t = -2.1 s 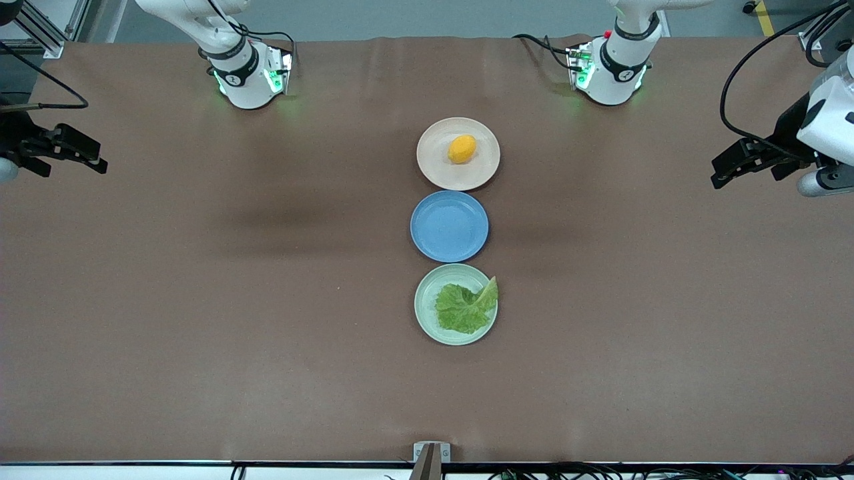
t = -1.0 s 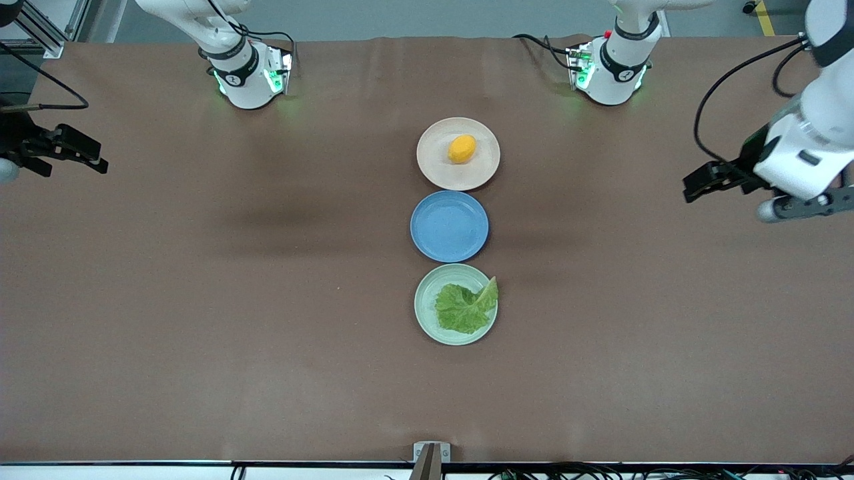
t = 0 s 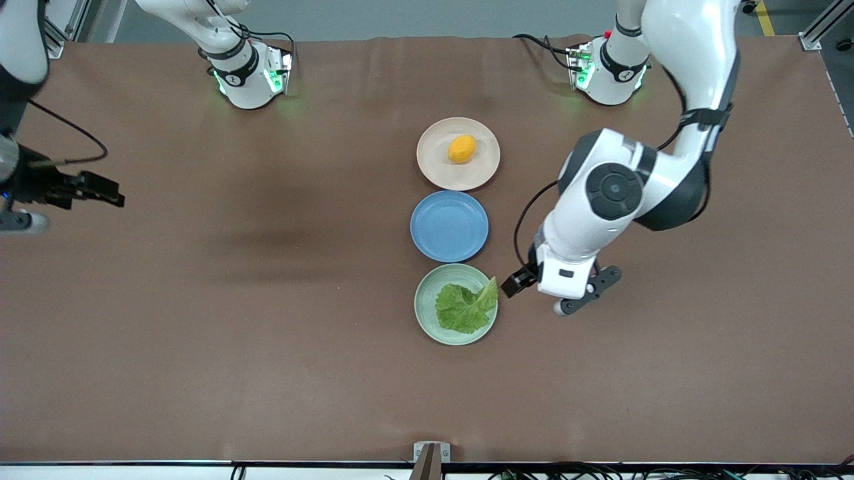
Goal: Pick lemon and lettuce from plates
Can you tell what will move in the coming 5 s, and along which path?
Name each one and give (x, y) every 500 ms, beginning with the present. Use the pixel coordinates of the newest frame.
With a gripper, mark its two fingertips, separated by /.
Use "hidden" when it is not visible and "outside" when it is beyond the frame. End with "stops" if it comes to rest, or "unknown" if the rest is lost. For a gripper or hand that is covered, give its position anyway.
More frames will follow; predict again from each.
yellow lemon: (462, 148) (462, 148) (462, 148) (462, 148) (462, 148) (462, 148) (462, 148) (462, 149) (462, 151) (462, 152) (447, 158)
green lettuce leaf: (466, 307) (466, 307) (466, 307) (466, 307) (466, 307) (467, 309) (468, 309) (488, 303) (533, 290) (586, 272) (604, 260)
robot's left gripper: (511, 292)/(544, 269) (462, 314)/(482, 284) (454, 307)/(474, 279) (451, 308)/(470, 281) (447, 307)/(464, 283) (451, 301)/(458, 292) (454, 297)/(455, 296) (461, 298)/(462, 296) (532, 266)/(533, 265) (587, 252)/(589, 250) (596, 243)/(598, 243)
robot's right gripper: (73, 205)/(121, 203) (115, 225)/(160, 228) (205, 197)/(247, 208) (319, 148)/(358, 167) (394, 124)/(426, 144) (430, 131)/(457, 150) (435, 141)/(462, 159) (442, 143)/(467, 161) (446, 143)/(470, 161) (450, 144)/(472, 160) (447, 149)/(463, 161)

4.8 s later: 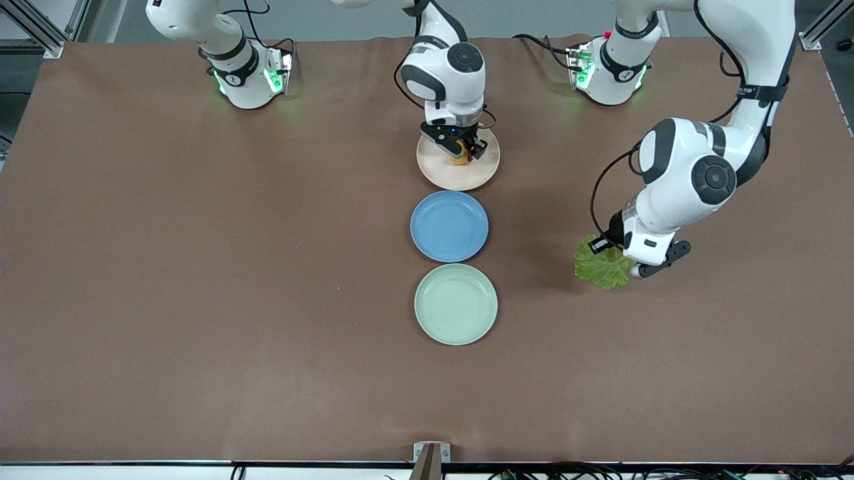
yellow lemon: (462, 152) (421, 168) (326, 210) (261, 239) (220, 260) (228, 266) (236, 271) stops
robot's left gripper: (595, 248)/(596, 247) (595, 238)/(597, 237) (593, 240)/(595, 239) (586, 250)/(604, 242) (612, 243)/(646, 233) (661, 205)/(703, 198) (697, 194)/(743, 188) (704, 197)/(751, 191) (712, 199)/(759, 193) (718, 208)/(764, 201) (720, 210)/(766, 202)
robot's right gripper: (453, 147)/(470, 159) (419, 160)/(439, 172) (314, 206)/(339, 213) (233, 242)/(258, 243) (213, 262)/(236, 260) (218, 269)/(240, 265) (226, 270)/(248, 265) (223, 273)/(253, 266) (214, 273)/(247, 267) (164, 257)/(205, 253) (92, 251)/(141, 248)

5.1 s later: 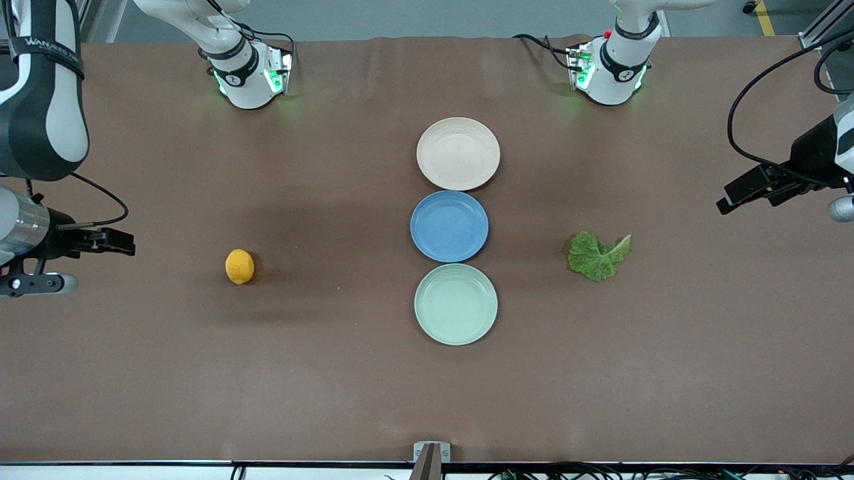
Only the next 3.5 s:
robot's left gripper: (722, 210)/(768, 202) (726, 209)/(773, 202) (731, 198)/(783, 190) (725, 183)/(778, 175) stops
robot's right gripper: (81, 253)/(131, 250) (84, 236)/(134, 233) (80, 228)/(130, 226) (66, 209)/(117, 207) (70, 186)/(122, 183) (68, 181)/(120, 177) (66, 180)/(119, 176) (55, 179)/(110, 175)

